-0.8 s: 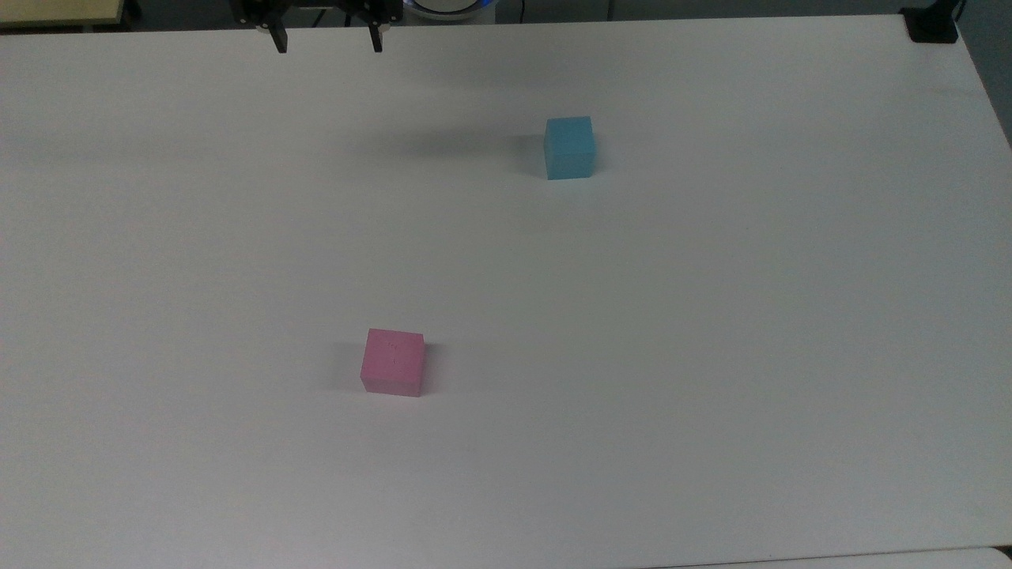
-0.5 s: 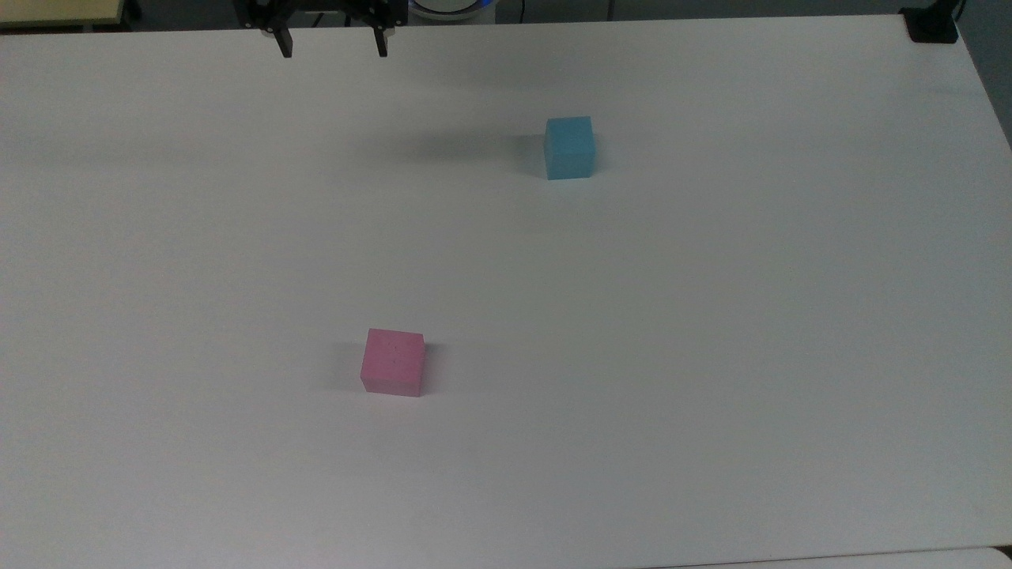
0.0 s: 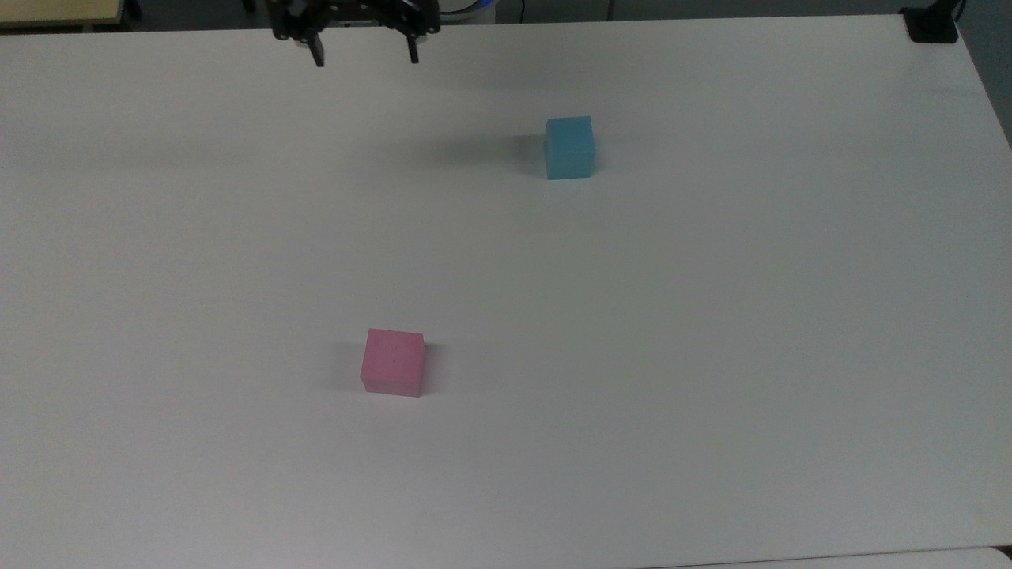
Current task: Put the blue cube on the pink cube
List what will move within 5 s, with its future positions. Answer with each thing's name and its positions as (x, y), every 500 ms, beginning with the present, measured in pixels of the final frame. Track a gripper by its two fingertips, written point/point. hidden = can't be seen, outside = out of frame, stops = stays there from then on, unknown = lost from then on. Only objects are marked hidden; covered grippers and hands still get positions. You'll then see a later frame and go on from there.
blue cube: (569, 147) (569, 147) (569, 147) (569, 147) (572, 150) (550, 130) (459, 162) (392, 267) (371, 324) (375, 337) (381, 337)
black robot gripper: (319, 66)/(414, 63) (464, 90)/(546, 83) (542, 125)/(612, 118) (546, 148)/(610, 141) (548, 151)/(604, 144) (525, 127)/(577, 118) (430, 155)/(489, 153) (362, 258)/(420, 263) (341, 314)/(398, 323) (345, 326)/(402, 337) (350, 326)/(411, 337)

